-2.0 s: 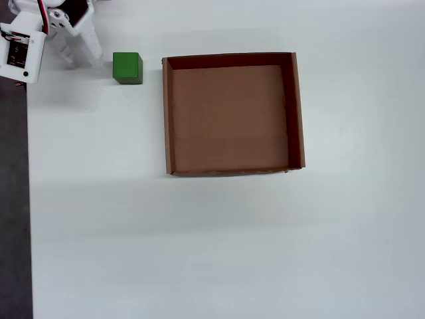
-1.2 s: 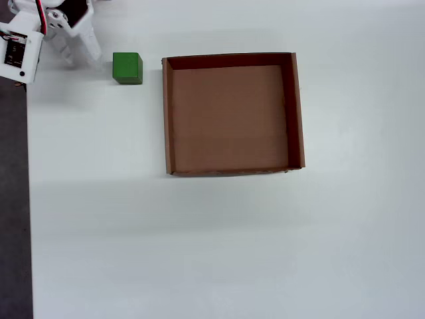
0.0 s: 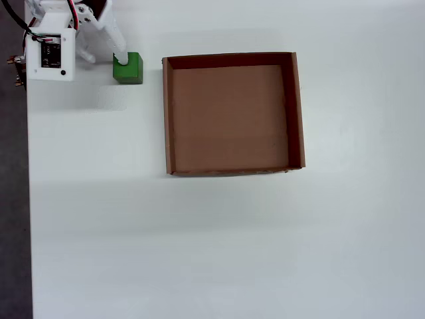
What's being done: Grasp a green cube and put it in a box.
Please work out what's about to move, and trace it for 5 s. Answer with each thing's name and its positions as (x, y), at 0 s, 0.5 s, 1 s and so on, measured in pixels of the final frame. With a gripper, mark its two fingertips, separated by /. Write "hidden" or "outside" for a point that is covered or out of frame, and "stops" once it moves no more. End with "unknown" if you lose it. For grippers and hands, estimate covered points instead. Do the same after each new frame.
green cube: (127, 68) (127, 68) (127, 68) (127, 68) (127, 68) (127, 67) (127, 66) (136, 68) (157, 74) (195, 78) (208, 79)
white robot gripper: (93, 61)/(124, 63) (91, 56)/(135, 56) (102, 64)/(149, 60) (109, 70)/(151, 66) (114, 72)/(147, 69) (114, 72)/(142, 70) (113, 69)/(142, 67) (122, 71)/(152, 67) (143, 76)/(175, 72) (181, 80)/(214, 77) (194, 81)/(227, 78)

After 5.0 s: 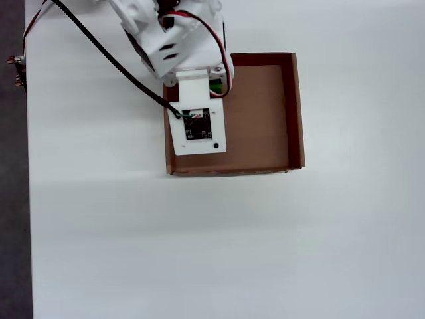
green cube: (208, 79) hidden hidden hidden (199, 104) stops
white robot gripper: (194, 81)/(227, 78) (190, 93)/(224, 91) (187, 106)/(222, 104) (182, 111)/(222, 111) (160, 111)/(206, 111) (114, 99)/(161, 98) (89, 81)/(127, 79) (86, 70)/(119, 66) (83, 58)/(112, 53) (88, 61)/(112, 50) (89, 62)/(116, 52)

